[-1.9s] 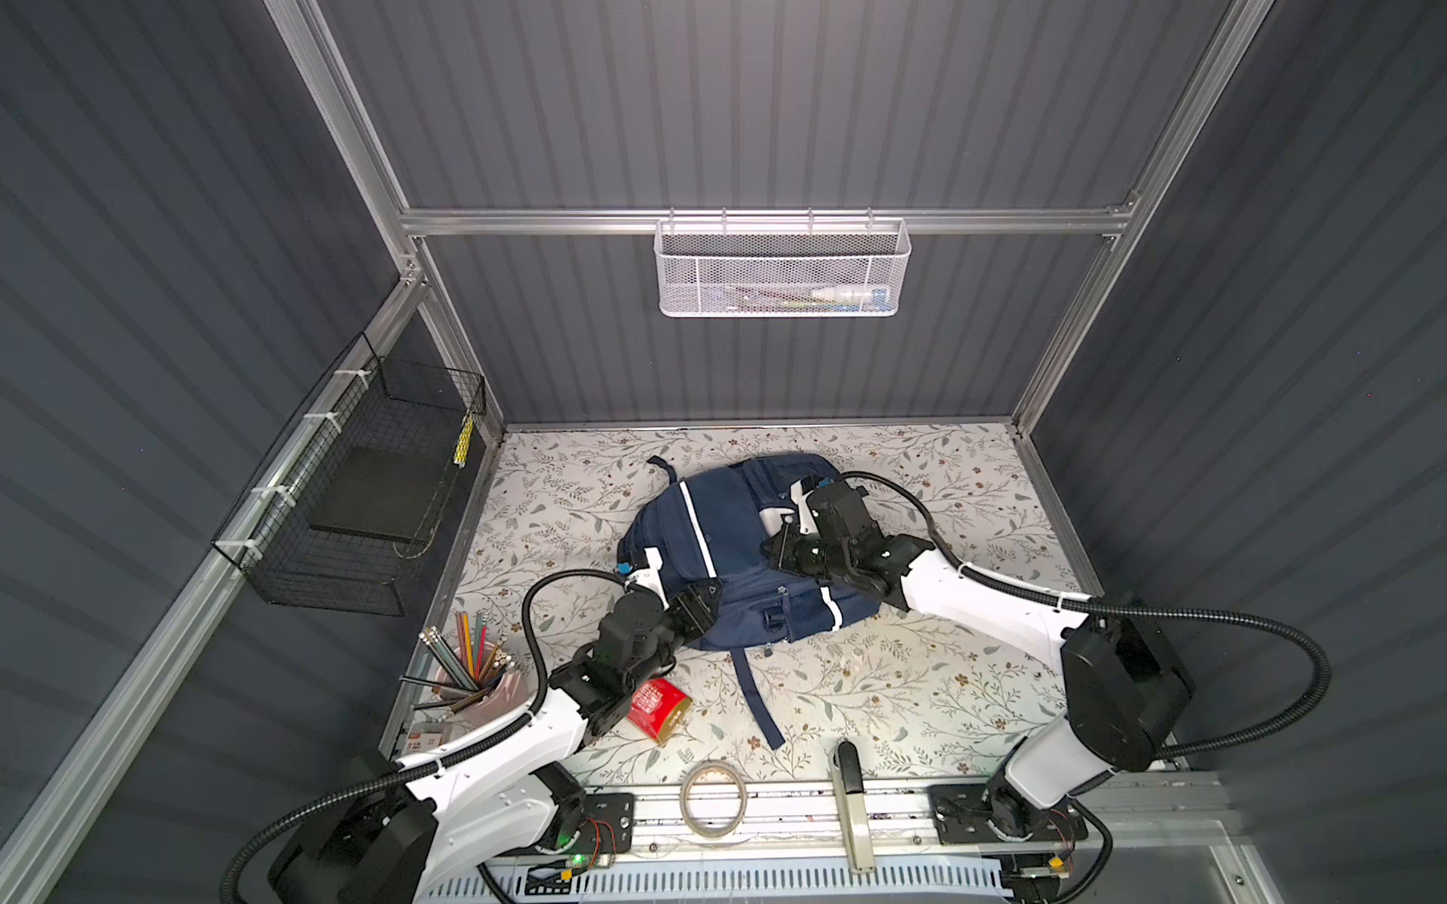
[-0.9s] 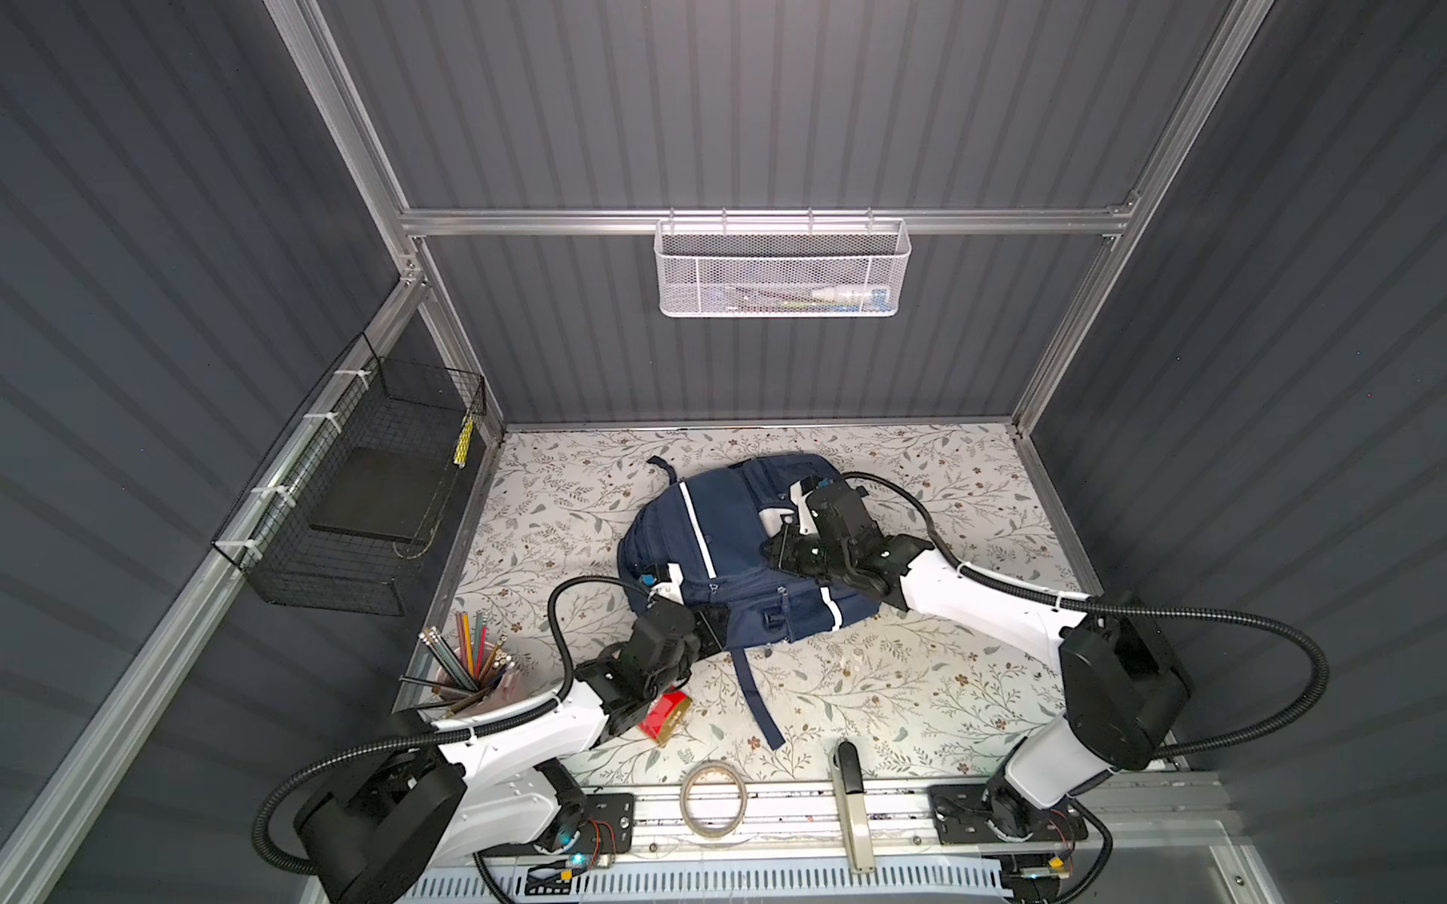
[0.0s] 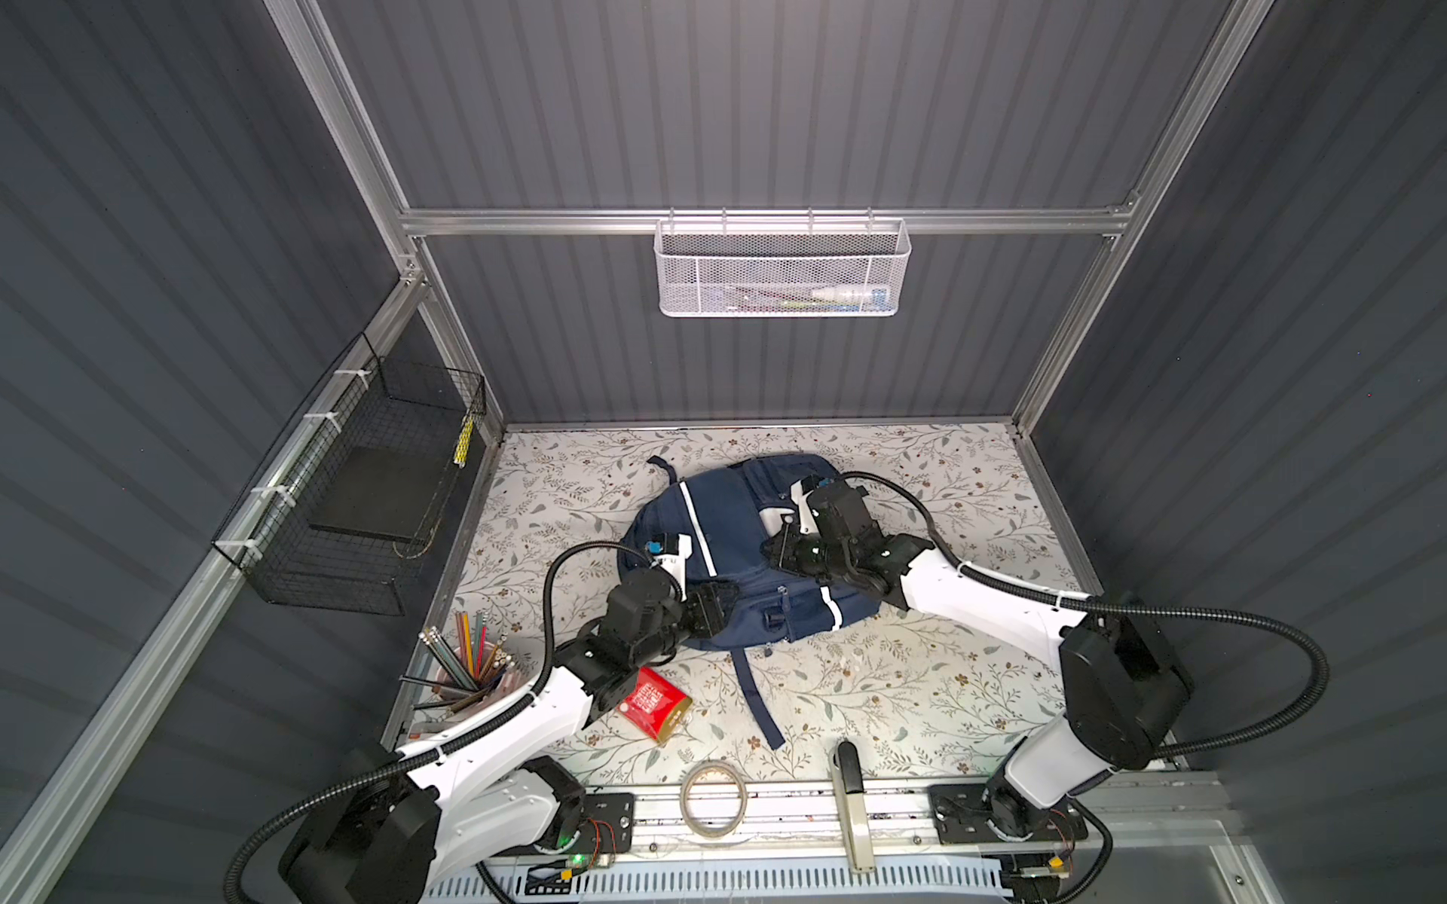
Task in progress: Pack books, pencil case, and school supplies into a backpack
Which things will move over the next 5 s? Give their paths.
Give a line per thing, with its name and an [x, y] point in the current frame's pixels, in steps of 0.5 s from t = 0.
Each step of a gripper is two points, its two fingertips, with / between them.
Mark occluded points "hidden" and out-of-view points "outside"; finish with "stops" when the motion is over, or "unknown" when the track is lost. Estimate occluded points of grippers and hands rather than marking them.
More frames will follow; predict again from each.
navy blue backpack: [748, 551] [748, 551] [748, 551] [765, 551] [770, 553] [771, 554] [774, 558] [775, 562] [771, 564] [748, 562] [726, 559]
robot's left gripper: [716, 590]/[737, 589] [717, 596]/[725, 596] [705, 594]/[706, 593] [706, 590]/[708, 590] [734, 601]/[735, 601] [726, 600]/[727, 600] [715, 597]/[717, 598] [688, 576]/[690, 576] [717, 591]/[719, 592] [730, 600]/[731, 601] [728, 603]/[730, 603]
robot's right gripper: [761, 548]/[763, 549] [761, 549]/[762, 550] [764, 548]/[765, 548] [783, 538]/[785, 538] [790, 548]/[823, 531] [747, 602]/[765, 563] [749, 583]/[750, 581] [766, 584]/[767, 583] [786, 581]/[796, 562] [792, 559]/[813, 533] [752, 603]/[762, 568]

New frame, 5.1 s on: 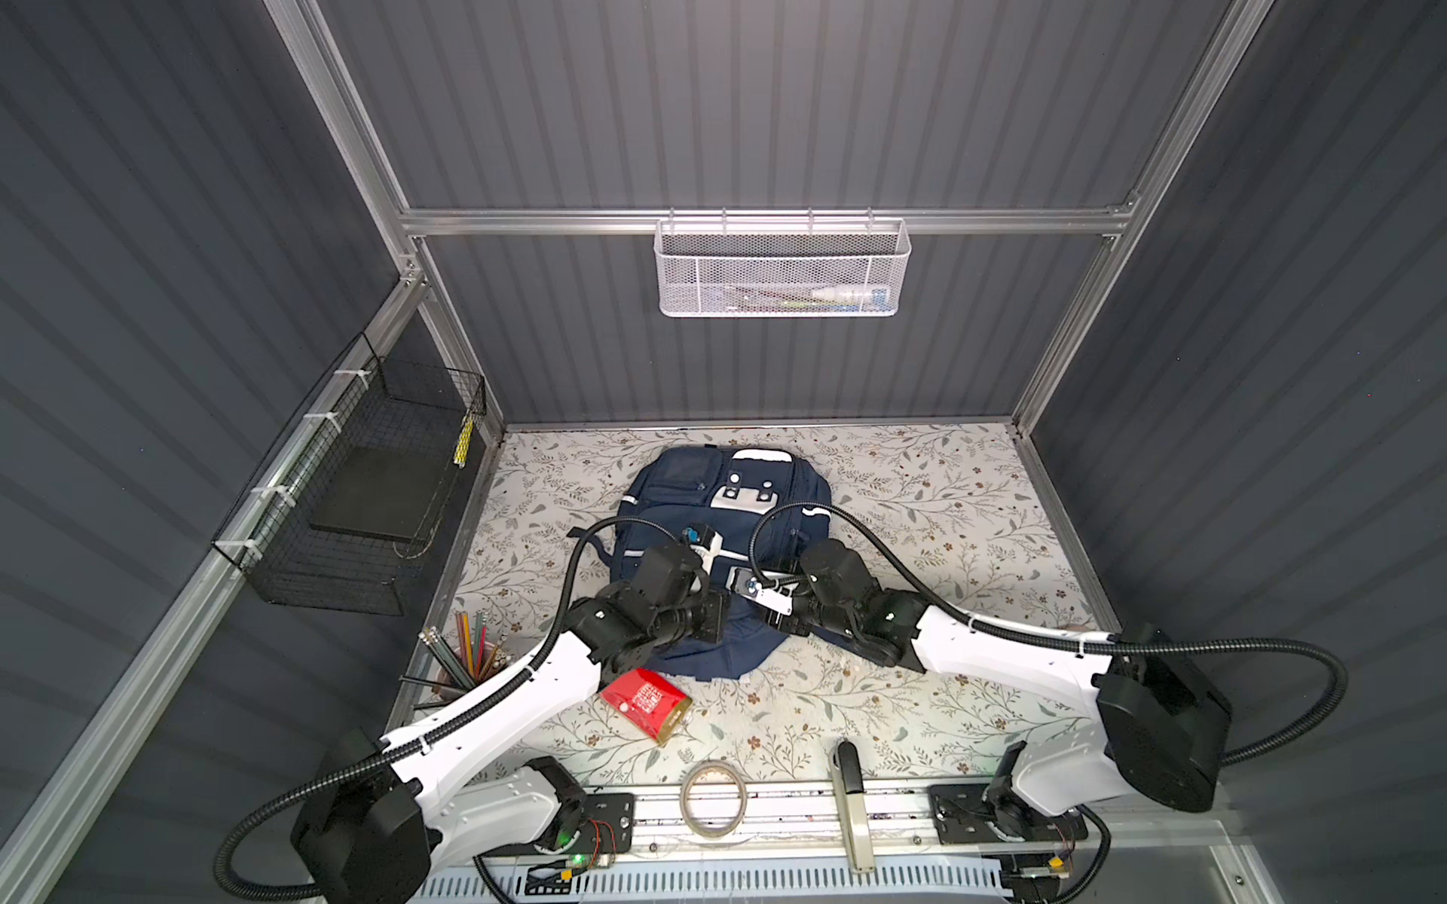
robot's left gripper: [726, 603]/[727, 603] [716, 603]/[718, 603] [716, 602]/[718, 602] [712, 600]/[714, 601] [700, 600]/[702, 600] [665, 588]/[667, 588] [716, 603]/[718, 603] stops
robot's right gripper: [749, 600]/[757, 569] [759, 589]/[759, 589] [748, 603]/[754, 574] [731, 597]/[738, 566] [735, 584]/[736, 583] [791, 568]/[791, 568] [818, 551]/[839, 526] [778, 612]/[794, 575] [748, 622]/[761, 582] [746, 620]/[757, 581] [752, 599]/[752, 598]

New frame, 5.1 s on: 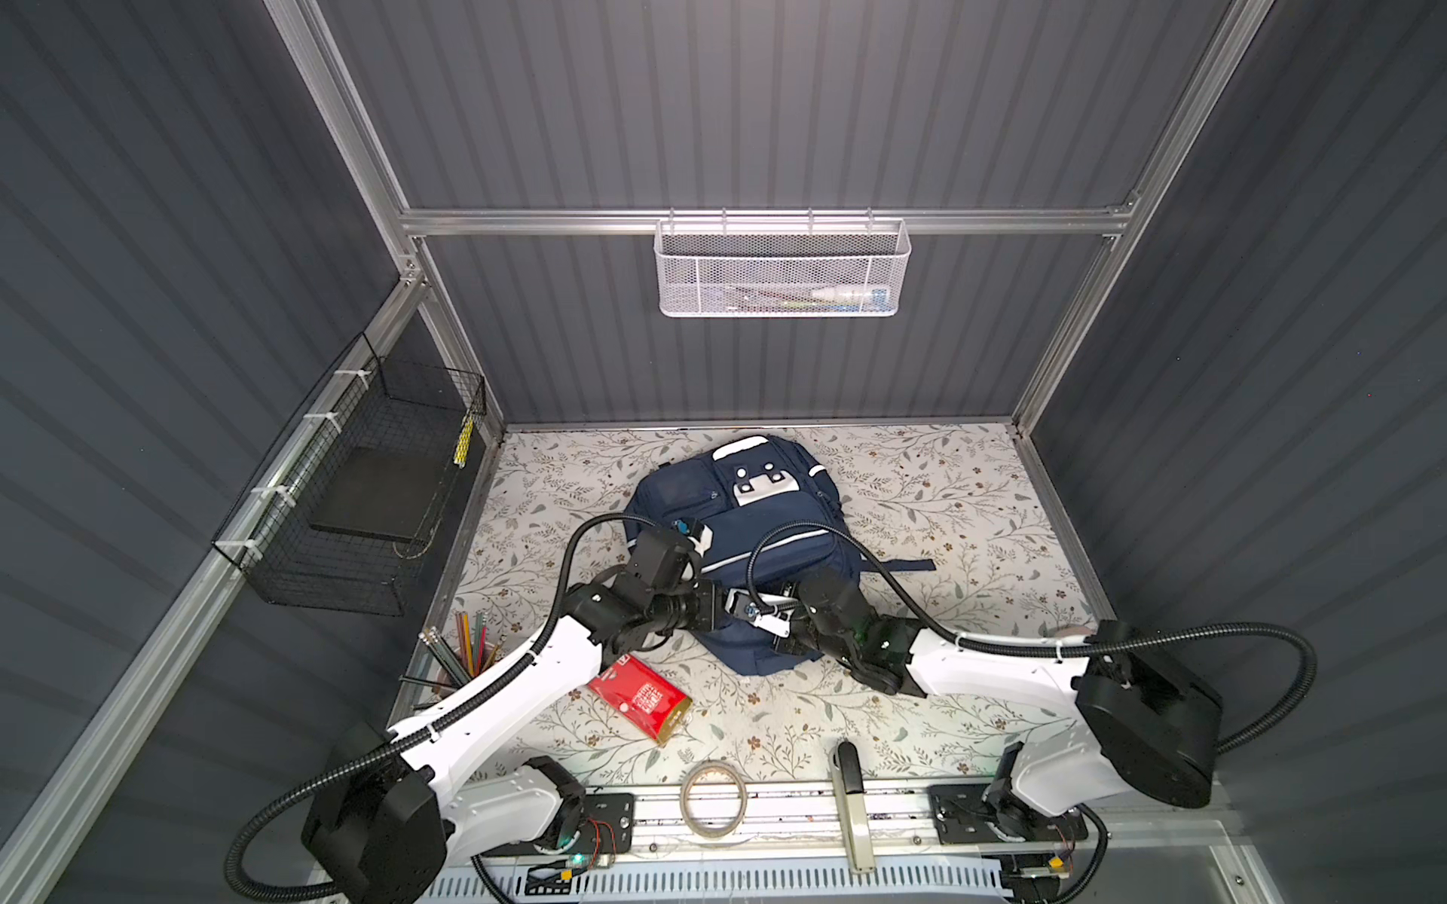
navy blue backpack: [744, 554] [773, 560] [760, 543] [759, 545] [757, 549] [761, 546] [766, 548] [773, 552] [779, 554] [773, 542] [773, 543]
robot's left gripper: [716, 598]/[718, 598] [722, 581]/[724, 581] [705, 567]/[707, 567] [693, 562]/[694, 562] [701, 570]/[703, 570] [717, 574]/[719, 574] [727, 580]/[729, 580] [717, 578]/[718, 578] [738, 583]/[739, 583] [735, 570]/[737, 570] [733, 571]/[734, 571]
robot's right gripper: [753, 600]/[754, 598] [786, 605]/[788, 598] [754, 623]/[761, 596] [712, 600]/[721, 578] [775, 598]/[775, 598] [781, 623]/[790, 594] [746, 614]/[748, 600] [771, 610]/[771, 610] [800, 616]/[800, 616] [795, 601]/[808, 571] [770, 574]/[776, 547]

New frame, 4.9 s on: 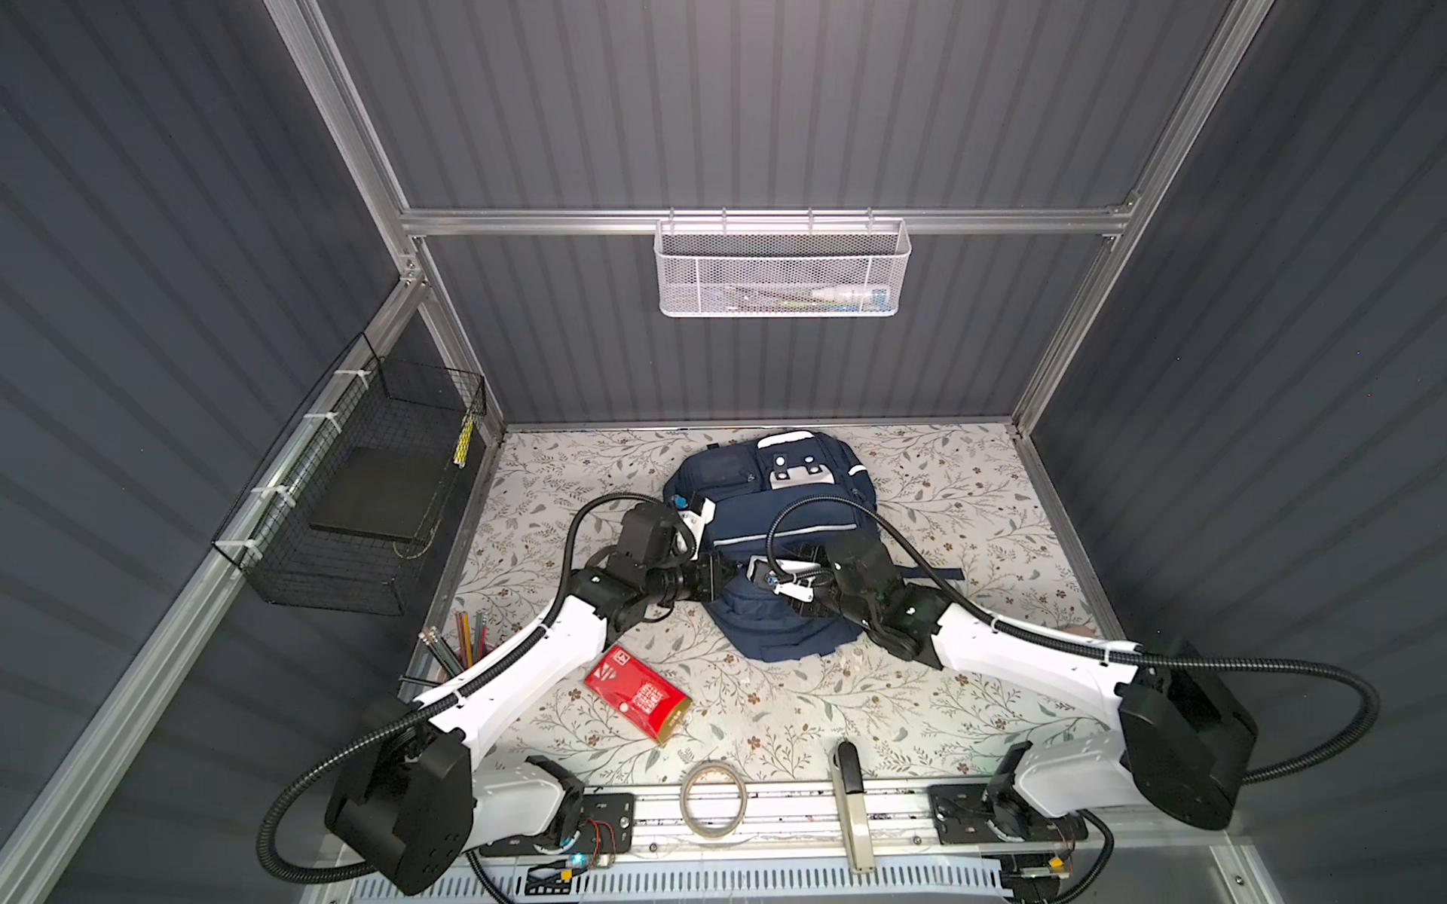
robot's left gripper: [733, 571]/[734, 571] [719, 572]/[720, 572] [700, 554]/[701, 554] [649, 526]/[695, 524] [737, 545]/[781, 583] [762, 562]/[767, 566] [793, 547]/[806, 553] [668, 496]/[728, 490] [613, 645]/[657, 617] [605, 712]/[610, 707] [610, 711]/[611, 710]
robot's right gripper: [775, 576]/[782, 548] [766, 567]/[766, 566] [777, 577]/[777, 576] [782, 580]/[792, 550] [840, 570]/[877, 540] [829, 625]/[865, 598] [735, 699]/[763, 655] [712, 688]/[741, 645] [679, 661]/[710, 634] [653, 685]/[685, 667] [649, 692]/[680, 679]

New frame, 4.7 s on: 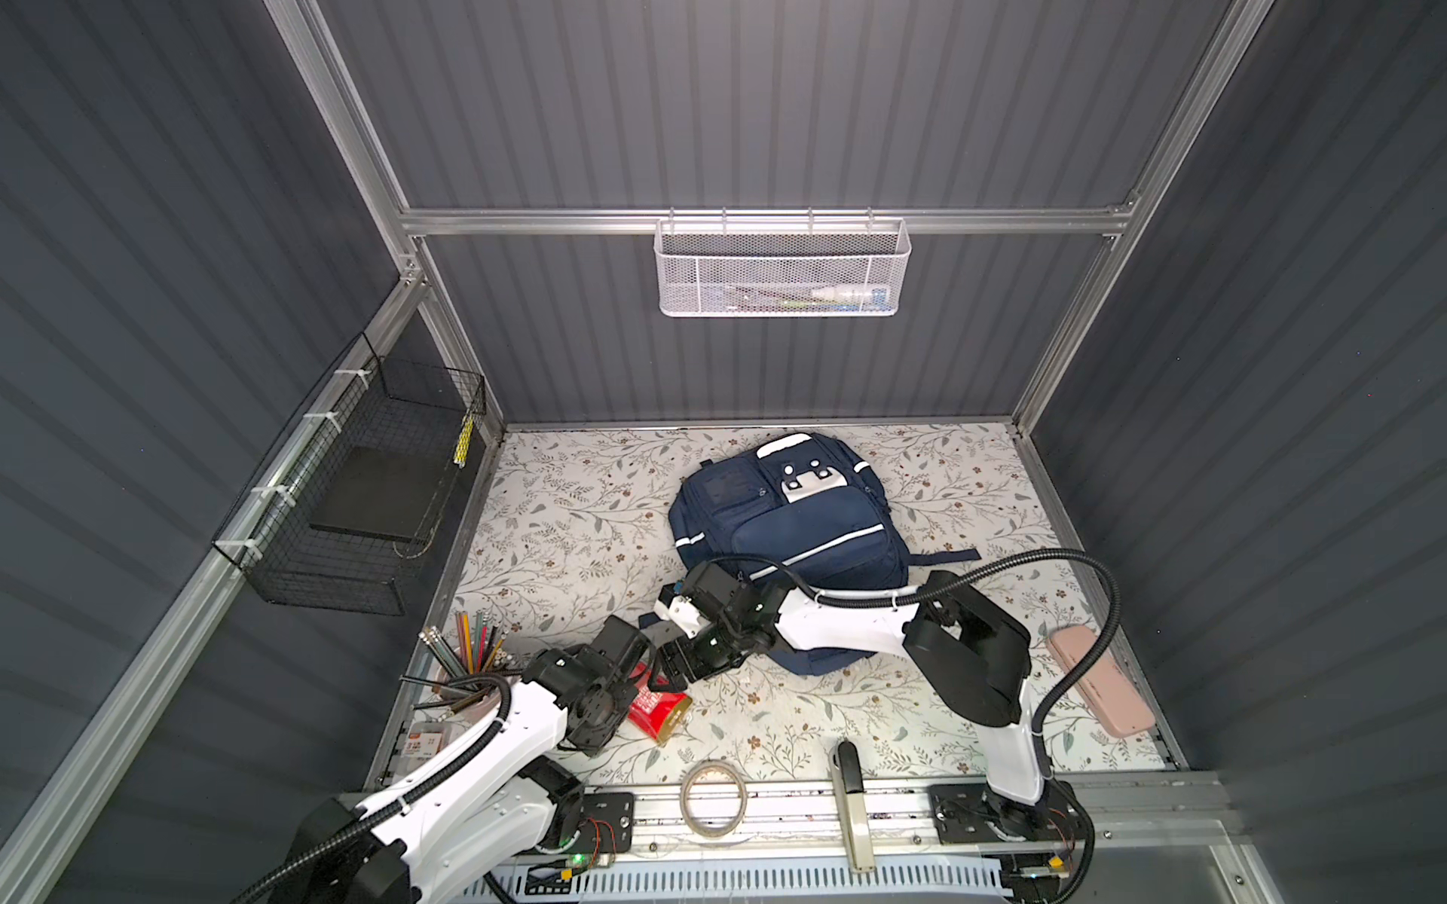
red flat packet: [638, 692] [649, 675] [658, 659] [664, 648] [705, 625] [810, 585] [927, 592] [902, 595] [872, 583] [850, 563] hidden
robot's left gripper: [604, 720]/[606, 717] [620, 695]/[620, 695] [631, 678]/[631, 678] [641, 673]/[641, 673] [608, 642]/[641, 615] [684, 545]/[739, 544] [775, 549]/[817, 591] [809, 561]/[810, 561] [816, 535]/[817, 536] [834, 539]/[835, 540] [820, 525]/[821, 526]
robot's right gripper: [650, 689]/[682, 675] [649, 693]/[680, 680] [650, 678]/[678, 674] [660, 675]/[663, 675] [678, 647]/[680, 647] [807, 608]/[809, 608] [907, 612]/[908, 613] [901, 620]/[902, 621] [851, 604]/[852, 605] [822, 558]/[823, 559] [774, 533]/[786, 546]

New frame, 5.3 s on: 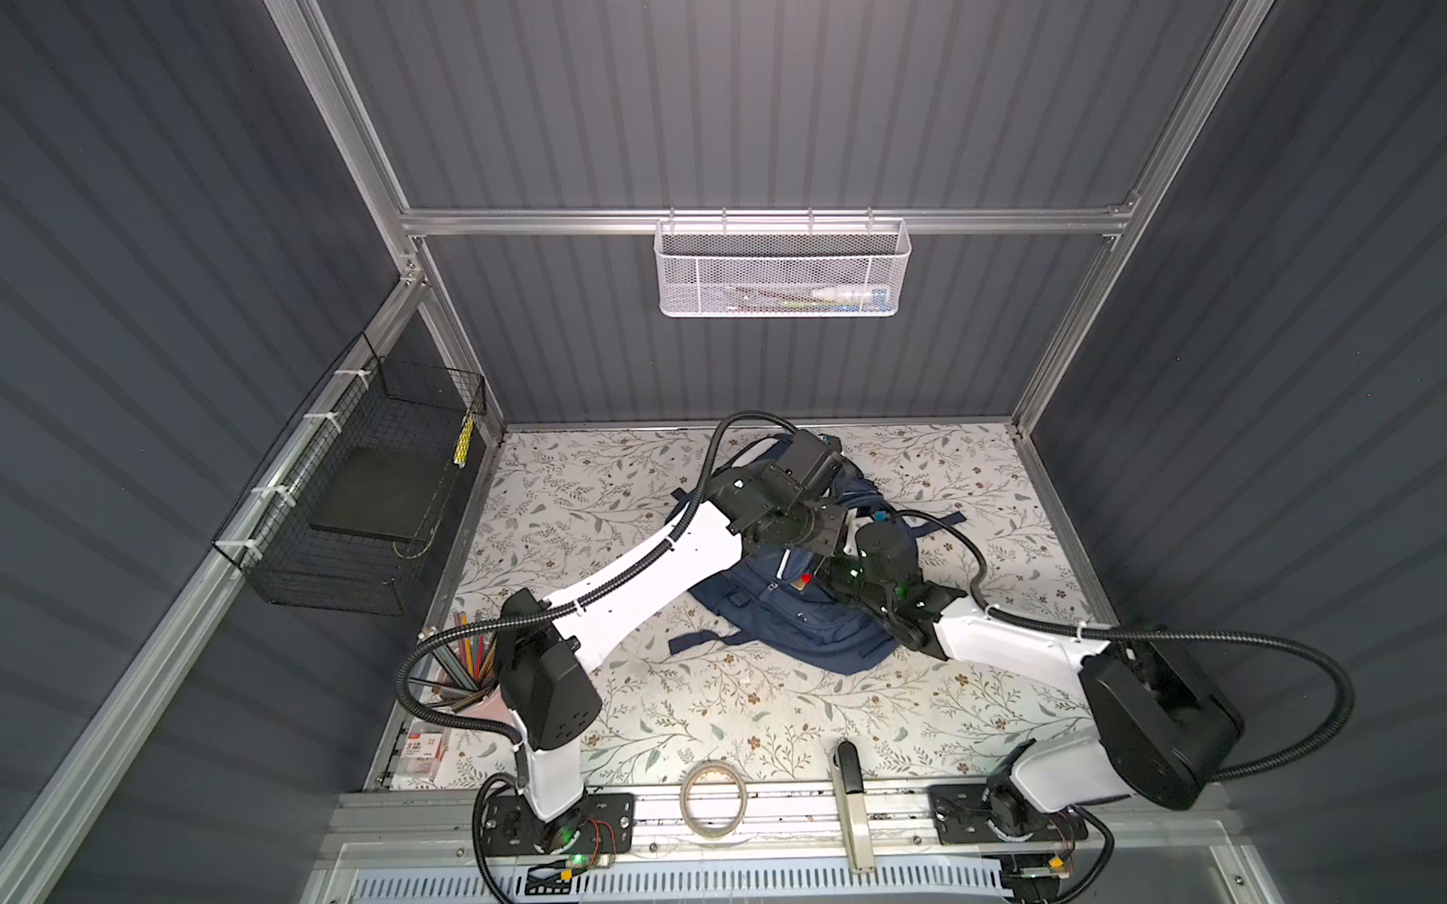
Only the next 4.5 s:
robot's left gripper: [822, 527]/[823, 528] [839, 539]/[840, 539] [794, 545]/[842, 548] [754, 585]/[786, 564] [771, 594]/[794, 576] [779, 599]/[801, 579] [791, 603]/[808, 588] [782, 584]/[811, 562] [804, 594]/[805, 593] [772, 584]/[772, 583]
robot's right gripper: [785, 542]/[803, 558] [840, 567]/[867, 585] [863, 599]/[881, 610] [854, 644]/[873, 649] [821, 650]/[845, 652] [810, 637]/[834, 638] [831, 639]/[832, 639] [837, 630]/[839, 630] [829, 637]/[830, 637] [869, 625]/[870, 624]

